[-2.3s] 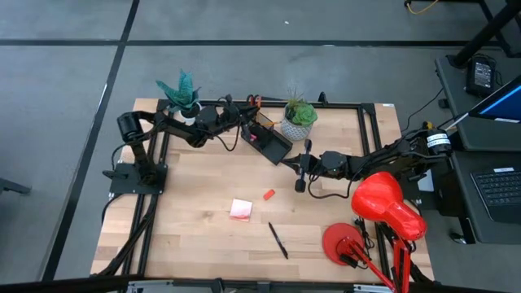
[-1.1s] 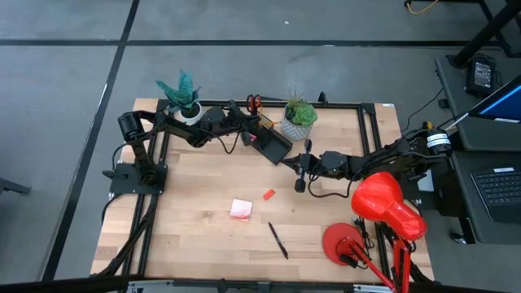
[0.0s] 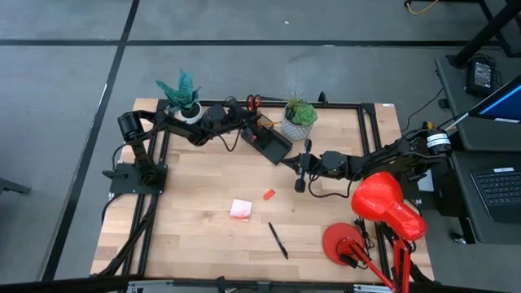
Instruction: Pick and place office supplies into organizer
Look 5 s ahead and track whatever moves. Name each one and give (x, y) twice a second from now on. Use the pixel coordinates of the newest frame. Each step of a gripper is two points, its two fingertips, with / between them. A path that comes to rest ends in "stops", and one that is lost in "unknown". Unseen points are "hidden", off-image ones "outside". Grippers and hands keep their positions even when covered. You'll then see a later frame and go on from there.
robot's left gripper: (260, 113)/(262, 116) (266, 103)/(267, 106) (268, 117)/(269, 120) (252, 152)/(252, 152) (234, 177)/(234, 177) (230, 191)/(230, 191) (228, 196)/(228, 197) stops
robot's right gripper: (281, 161)/(281, 161) (281, 161)/(281, 161) (281, 162)/(281, 161) (280, 166)/(280, 165) (274, 182)/(274, 182) (274, 206)/(274, 205) (274, 223)/(274, 223) (278, 228)/(278, 228) (279, 231)/(280, 230) (278, 234)/(282, 230) (277, 237)/(281, 232)

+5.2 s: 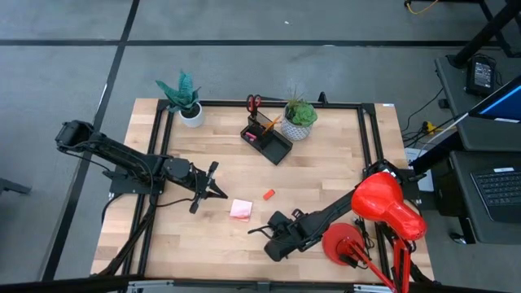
black pen: (278, 240) hidden hidden hidden hidden hidden hidden (275, 214) (273, 199) (271, 183) (270, 160)
robot's left gripper: (228, 198)/(228, 198) (228, 198)/(228, 198) (228, 198)/(228, 198) (228, 198)/(228, 198) (228, 198)/(228, 198) (228, 198)/(228, 198) (228, 198)/(228, 198) (228, 197)/(228, 198) (231, 188)/(231, 189) (234, 179)/(234, 179) (235, 166)/(235, 167)
robot's right gripper: (276, 235)/(280, 231) (275, 236)/(279, 232) (283, 230)/(287, 226) (285, 229)/(286, 227) (285, 229)/(286, 227) (281, 228)/(281, 227) (273, 220)/(273, 219) (274, 213)/(275, 212) (270, 194)/(270, 193) (268, 183)/(268, 182) (267, 160)/(267, 158)

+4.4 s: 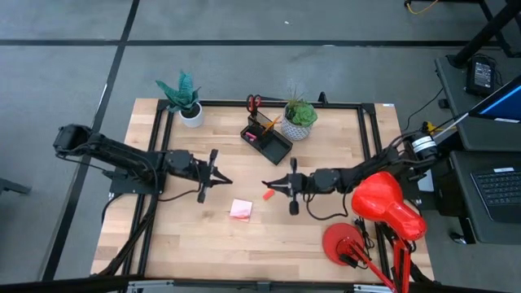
black pen: (271, 187) (269, 165) (273, 140) (267, 130) (260, 120) stops
robot's left gripper: (233, 183)/(232, 184) (235, 169)/(235, 169) (236, 157)/(236, 157) stops
robot's right gripper: (268, 186)/(268, 185) (266, 165)/(266, 164) (270, 141)/(270, 139) (269, 126)/(269, 125) (257, 115)/(258, 114) (258, 113)/(258, 112) (259, 115)/(259, 114) (259, 114)/(259, 113) (258, 116)/(259, 114) (257, 116)/(259, 112) (244, 125)/(246, 121)

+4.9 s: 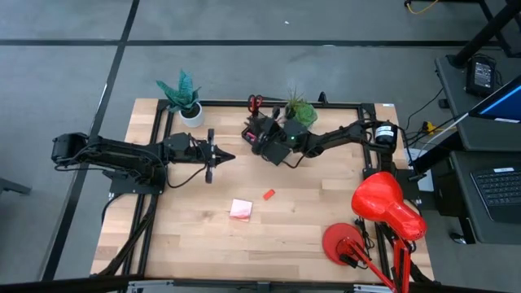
robot's left gripper: (235, 157)/(235, 157) (236, 161)/(235, 161) (236, 163)/(236, 163) (245, 171)/(245, 171) (248, 176)/(248, 177) (257, 188)/(257, 188) (268, 201)/(268, 201) (271, 195)/(271, 196) (270, 196)/(270, 197) (267, 190)/(268, 197) (266, 193)/(267, 204)
robot's right gripper: (246, 122)/(248, 118) (250, 138)/(251, 134) (282, 152)/(282, 151) (289, 164)/(289, 164) (287, 171)/(287, 171) (287, 178)/(287, 177) (290, 180)/(290, 180) (291, 188)/(291, 188) (292, 192)/(292, 192) stops

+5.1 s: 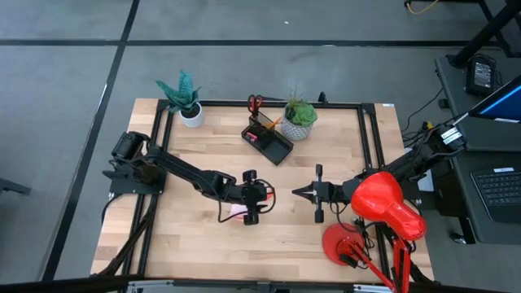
robot's left gripper: (266, 194)/(267, 205) (262, 189)/(265, 199) (260, 191)/(263, 200) (267, 191)/(270, 200) stops

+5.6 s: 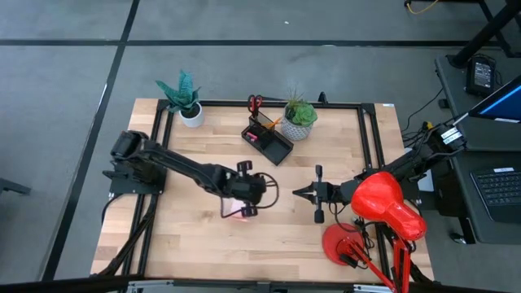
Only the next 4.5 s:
orange eraser: hidden (255, 184) (255, 177) (255, 159) (252, 136) (252, 130) (256, 134) (256, 133) (255, 133) (257, 140)
robot's left gripper: (260, 187)/(260, 191) (255, 183)/(255, 187) (256, 179)/(256, 183) (255, 159)/(256, 163) (251, 137)/(253, 140) (251, 131)/(253, 134) (255, 135)/(256, 138) (255, 134)/(257, 137) (254, 131)/(256, 134) (254, 129)/(257, 135)
robot's right gripper: (293, 193)/(293, 193) (293, 193)/(293, 193) (293, 193)/(293, 193) (292, 191)/(292, 191) (290, 175)/(290, 174) (289, 166)/(289, 166) stops

